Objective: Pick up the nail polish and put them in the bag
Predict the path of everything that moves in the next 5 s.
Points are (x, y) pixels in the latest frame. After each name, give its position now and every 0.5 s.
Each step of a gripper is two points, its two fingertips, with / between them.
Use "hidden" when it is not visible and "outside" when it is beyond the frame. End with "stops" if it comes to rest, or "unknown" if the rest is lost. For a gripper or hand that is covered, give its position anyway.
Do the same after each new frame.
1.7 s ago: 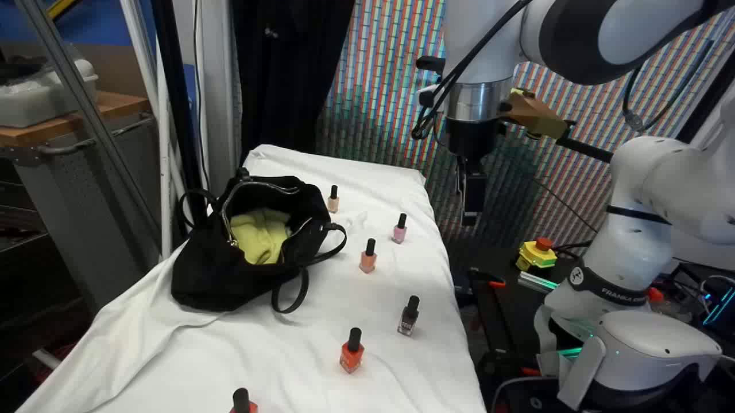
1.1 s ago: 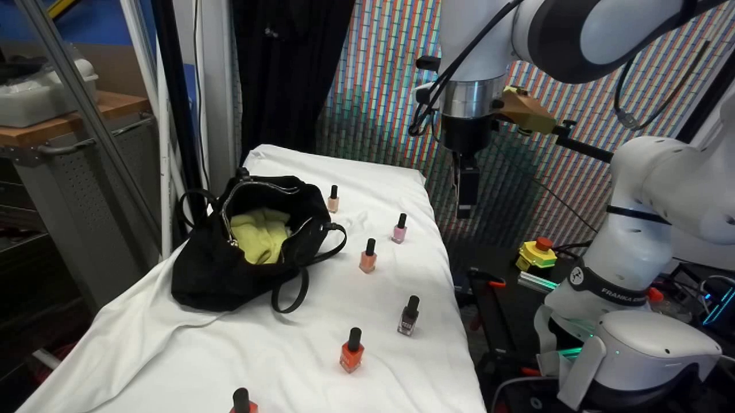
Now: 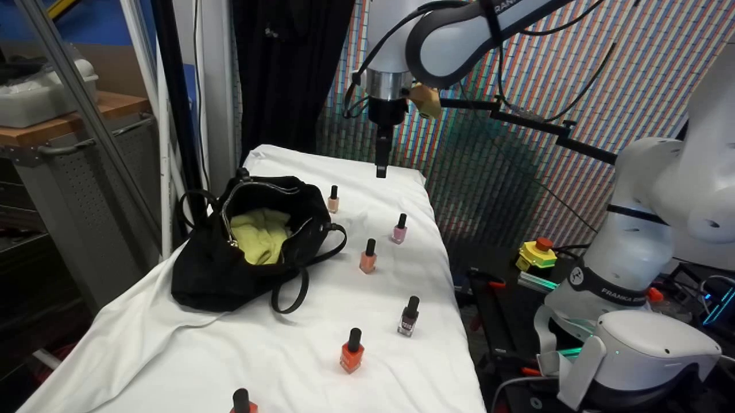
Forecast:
pale peach nail polish bottle: (333, 200) (333, 200) (333, 200) (333, 200) (333, 200) (333, 200) (333, 200) (333, 200) (333, 200) (334, 197) (328, 182)
gripper: (383, 156)/(381, 176) (357, 165)/(354, 184) (343, 177)/(338, 192) (337, 188)/(331, 204) (335, 196)/(330, 213) (336, 197)/(331, 214) (336, 197)/(331, 214) (335, 203)/(332, 213) (335, 204)/(332, 212) (338, 201)/(337, 210) (331, 181)/(330, 192)

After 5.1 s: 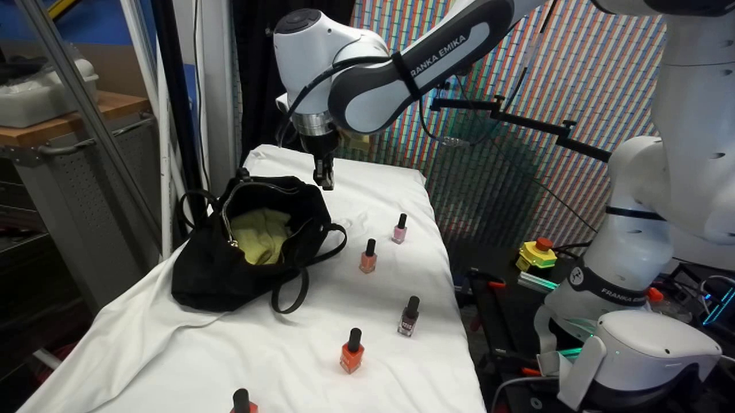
pale peach nail polish bottle: (326, 177) (313, 179) (301, 187) (283, 201) (282, 215) (285, 227) stops
gripper: (329, 176)/(328, 188) (315, 176)/(314, 189) (303, 186)/(301, 200) (286, 200)/(283, 214) (273, 195)/(263, 216) (278, 188)/(264, 218) (321, 182)/(315, 211) (371, 177)/(367, 202) (407, 183)/(400, 204) (416, 198)/(407, 217) (413, 211)/(402, 229)

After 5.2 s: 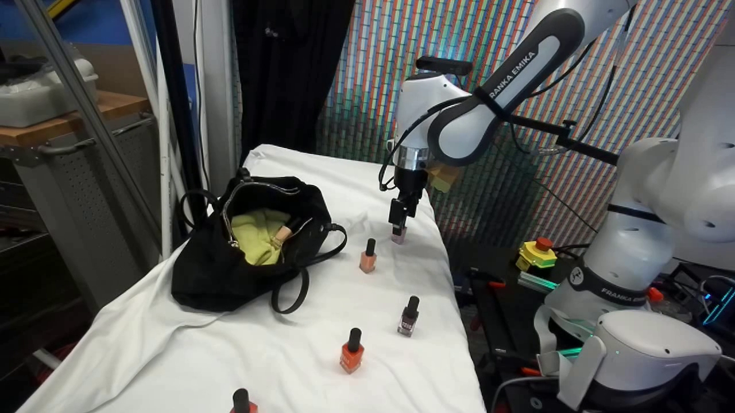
pink nail polish bottle: (400, 229) (400, 229) (400, 229) (400, 229) (400, 229) (400, 229) (378, 209) (346, 194) (314, 194) (281, 198) (263, 208)
gripper: (410, 216)/(398, 233) (404, 225)/(389, 240) (404, 226)/(388, 241) (402, 228)/(389, 241) (399, 234)/(392, 240) (399, 234)/(394, 241) (378, 209)/(373, 218) (344, 193)/(340, 205) (312, 192)/(308, 205) (279, 194)/(273, 207) (255, 201)/(248, 214)

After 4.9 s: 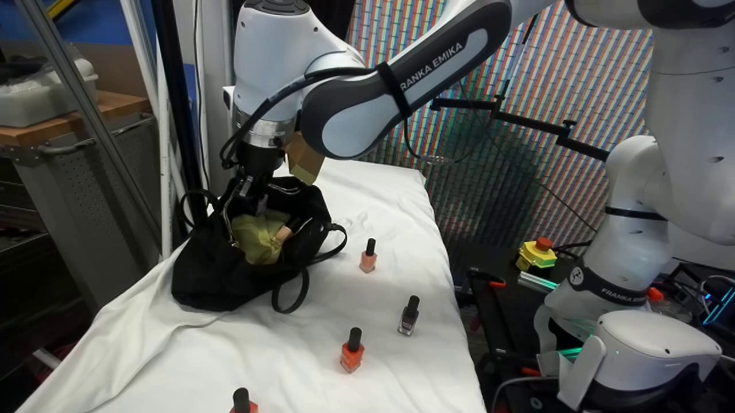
pink nail polish bottle: (262, 203) (267, 241) stops
gripper: (257, 200)/(250, 213) (247, 200)/(235, 219) (254, 189)/(233, 219) (297, 179)/(283, 207) (349, 177)/(336, 200) (379, 196)/(365, 218) (388, 226)/(372, 247) (383, 239)/(362, 257) (384, 253)/(362, 269) stops

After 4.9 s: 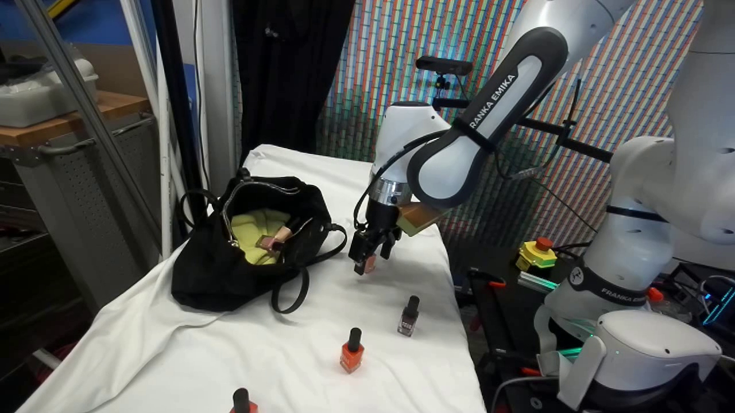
coral nail polish bottle: (369, 257) (370, 257) (370, 254) (355, 241) (330, 221) (306, 202) (290, 203) (279, 216) (268, 228) stops
gripper: (383, 257)/(360, 272) (380, 261)/(363, 273) (375, 261)/(366, 268) (373, 258)/(365, 267) (349, 225)/(341, 236) (318, 201)/(309, 212) (286, 197)/(276, 208) (269, 195)/(258, 205) (264, 190)/(246, 207) (271, 190)/(246, 216) (297, 195)/(275, 223)

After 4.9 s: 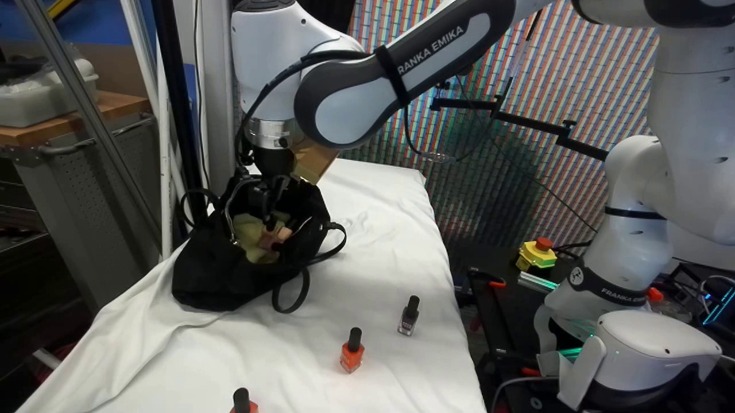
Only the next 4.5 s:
gripper: (292, 195)/(270, 223) (336, 204)/(317, 232) (380, 228)/(365, 258) (402, 257)/(394, 288) (404, 270)/(400, 301) (395, 290)/(391, 323) (394, 297)/(388, 331) (394, 298)/(386, 331) (397, 298)/(389, 333) (400, 293)/(392, 329)

